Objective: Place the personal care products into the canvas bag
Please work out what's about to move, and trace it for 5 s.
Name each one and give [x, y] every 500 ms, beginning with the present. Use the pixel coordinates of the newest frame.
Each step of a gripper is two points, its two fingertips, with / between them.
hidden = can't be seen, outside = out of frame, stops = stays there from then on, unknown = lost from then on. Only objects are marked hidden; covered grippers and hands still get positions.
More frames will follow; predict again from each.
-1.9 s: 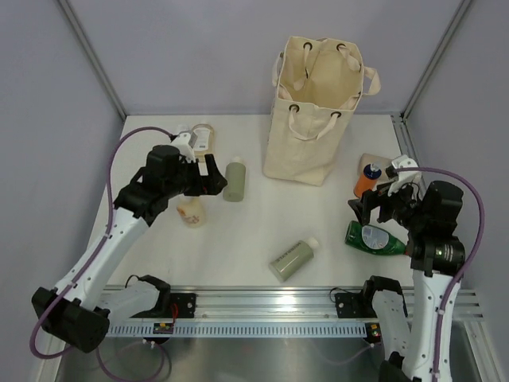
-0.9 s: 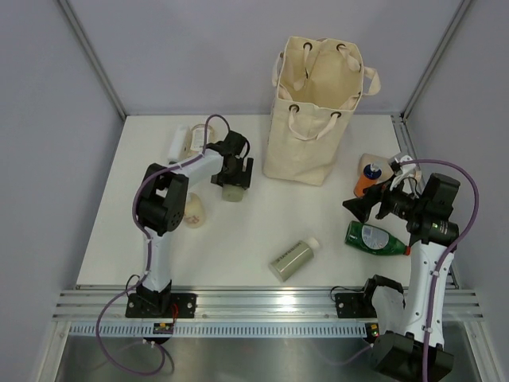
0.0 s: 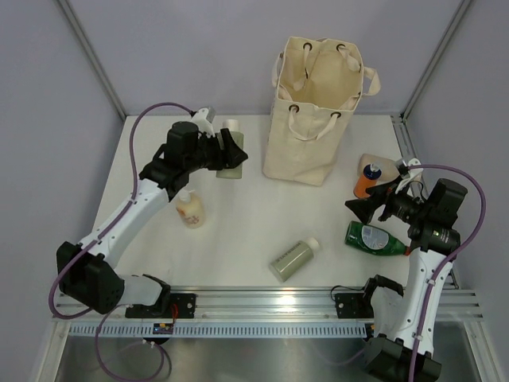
sage green bottle with white cap: [230, 150] [278, 50] [325, 89] hidden hidden hidden hidden hidden hidden hidden hidden
orange bottle with blue top: [367, 181] [367, 181] [367, 181] [367, 181] [367, 181] [367, 181] [367, 181] [367, 181] [367, 181] [364, 178] [362, 170]
cream canvas bag: [313, 111] [313, 111] [311, 113] [303, 116] [301, 118] [307, 116] [315, 114] stops
robot's left gripper: [229, 156]/[247, 154] [279, 53]/[297, 54] [317, 93]/[336, 97] [303, 128]/[321, 134] [310, 133]/[332, 139] [289, 111]/[313, 115] [201, 136]/[230, 147] [192, 193]/[219, 203] stops
robot's right gripper: [347, 201]/[366, 189] [347, 202]/[367, 190] [347, 202]/[367, 189] [346, 203]/[365, 190] [347, 203]/[366, 190] [357, 190]/[377, 185] [378, 170]/[401, 171] [357, 187]/[380, 180] [358, 177]/[383, 173] [358, 173]/[373, 171] [358, 171]/[374, 169]

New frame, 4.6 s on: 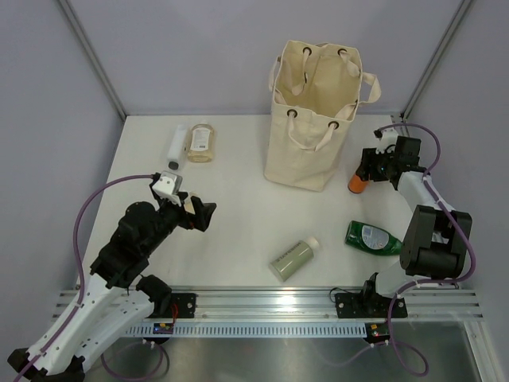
orange bottle with blue top: [363, 177] [361, 168] [372, 120] [359, 54] hidden hidden hidden hidden hidden hidden hidden
cream pump bottle: [190, 209] [190, 209] [190, 209] [190, 209] [190, 209] [190, 209] hidden hidden [193, 195] [196, 187] [212, 188]
robot's left gripper: [188, 194]/[215, 203] [190, 194]/[216, 204] [195, 194]/[221, 205] [196, 194]/[221, 205] [183, 207]/[210, 206] [173, 235]/[198, 221] [180, 220]/[207, 211] [175, 206]/[201, 201] [177, 193]/[204, 189] [186, 181]/[206, 178] [203, 182]/[221, 180]
robot's right gripper: [357, 173]/[372, 171] [359, 166]/[375, 164] [370, 123]/[388, 117] [358, 49]/[374, 41] [299, 118]/[312, 111] [297, 131]/[316, 119] [308, 112]/[328, 94] [331, 171]/[348, 149] [330, 191]/[344, 168] [329, 196]/[343, 173] [331, 201]/[345, 178]

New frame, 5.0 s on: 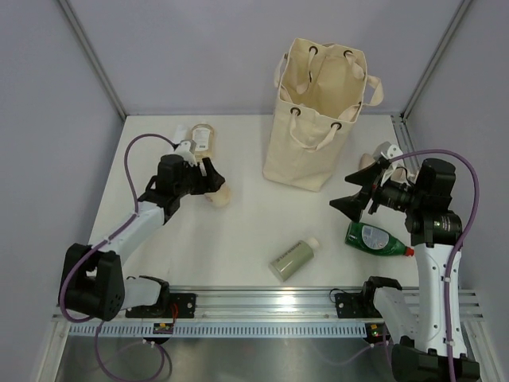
cream pump bottle: [214, 189] [254, 116] [314, 68] hidden hidden hidden hidden hidden hidden hidden hidden
dark green bottle with red cap: [377, 240] [377, 240] [377, 240] [377, 240] [377, 240] [377, 240] [377, 240] [376, 240] [375, 238] [372, 236] [360, 229]
cream canvas bag: [316, 114] [316, 114] [316, 114] [300, 118] [292, 120] [286, 122] stops
robot's left gripper: [204, 180]/[223, 178] [246, 107]/[257, 101] [302, 55]/[319, 50] [296, 119]/[316, 124] [294, 133]/[316, 140] [280, 95]/[305, 104] [224, 116]/[251, 130] [201, 204]/[224, 214] [199, 213]/[221, 221] [199, 216]/[220, 224] [202, 217]/[222, 225]
robot's right gripper: [331, 201]/[345, 178] [336, 198]/[352, 177] [340, 198]/[357, 179] [341, 203]/[359, 186] [354, 184]/[376, 178] [359, 208]/[376, 189] [361, 244]/[373, 222] [364, 251]/[374, 228] [363, 249]/[371, 226] [355, 244]/[363, 228] [348, 232]/[356, 223]

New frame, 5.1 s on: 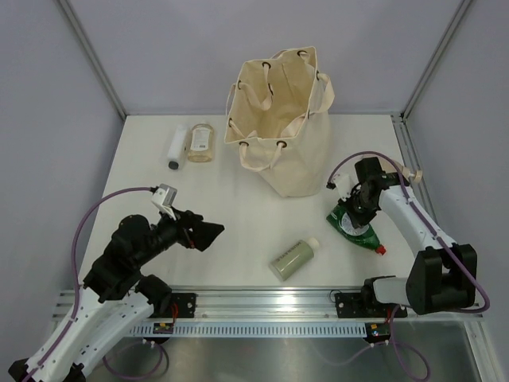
dark green bottle with red cap: [355, 227] [355, 224] [356, 224] [357, 224] [359, 221] [358, 211] [350, 186] [306, 97] [286, 78] [302, 103] hidden
cream canvas bag: [284, 123] [284, 123] [284, 123] [284, 123] [284, 123] [284, 123] [284, 123] [284, 123] [292, 122] [298, 120] [297, 121]
robot's left gripper: [203, 217]/[223, 226] [207, 217]/[226, 225] [210, 219]/[229, 226] [210, 219]/[228, 227] [209, 220]/[228, 228] [211, 220]/[229, 228] [214, 222]/[230, 232] [214, 220]/[232, 232] [217, 218]/[236, 228] [219, 217]/[238, 226] [245, 230]/[264, 243]
robot's right gripper: [354, 226]/[354, 226] [341, 223]/[362, 208] [346, 231]/[367, 218] [347, 230]/[367, 218] [353, 222]/[358, 221] [354, 219]/[361, 218] [350, 196]/[355, 196] [322, 100]/[325, 97] [268, 75]/[276, 75] [304, 117]/[313, 115] [292, 123]/[314, 110]

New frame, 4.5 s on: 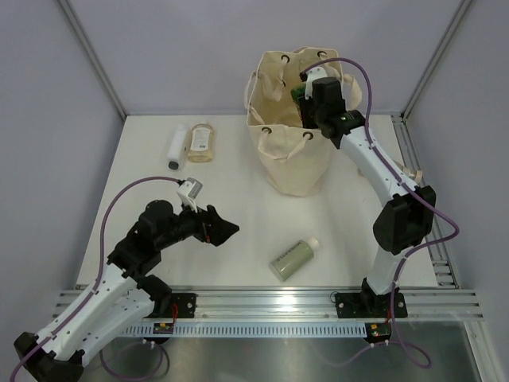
dark green bottle with red cap: [302, 103] hidden [298, 123] [298, 123] [298, 123] [298, 123] [298, 123] hidden hidden hidden hidden
sage green bottle with printed text: [293, 259] [293, 259] [293, 259] [293, 259] [280, 259] [276, 179] [278, 92] [292, 103] hidden hidden hidden
cream canvas bag: [297, 120] [297, 121] [300, 120] [301, 119] [301, 119] [301, 119] [302, 120] [304, 122] [309, 120] stops
robot's left gripper: [220, 218]/[238, 226] [248, 231]/[266, 246] [275, 245]/[293, 267] [285, 251]/[302, 270] [277, 255]/[291, 270] [270, 215]/[285, 222] [283, 73]/[296, 70] [290, 107]/[305, 104] [291, 99]/[314, 100] [230, 91]/[259, 97] [185, 151]/[210, 148]
robot's right gripper: [304, 117]/[313, 115] [292, 123]/[315, 109] [334, 156]/[356, 131] [345, 198]/[366, 186] [346, 202]/[366, 193] [349, 200]/[369, 190] [350, 199]/[371, 190] stops

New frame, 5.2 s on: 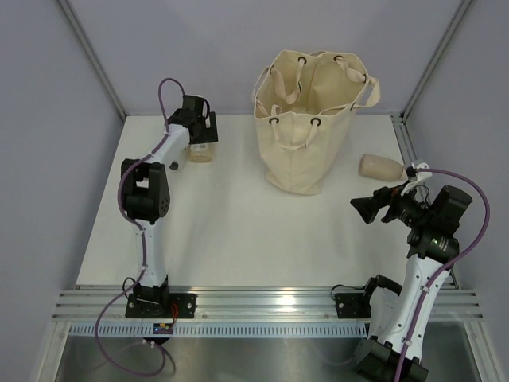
clear amber bottle with white label: [201, 142] [201, 142] [202, 144] [213, 164] [222, 158] [274, 85] [296, 86] hidden hidden hidden hidden
robot's left gripper: [187, 142]/[211, 140] [189, 140]/[212, 138] [194, 152]/[214, 148] [207, 171]/[224, 165] [223, 171]/[233, 160] [259, 92]/[271, 88] [287, 93]/[304, 89] [286, 116]/[306, 119] [265, 90]/[288, 97] [195, 160]/[221, 172] [194, 197]/[219, 205]
robot's right gripper: [353, 199]/[374, 191] [353, 198]/[375, 190] [354, 198]/[376, 189] [354, 199]/[377, 190] [354, 199]/[376, 190] [355, 199]/[377, 190] [354, 201]/[377, 191] [358, 196]/[379, 189] [384, 171]/[410, 164] [385, 182]/[398, 162] [380, 177]/[389, 158]

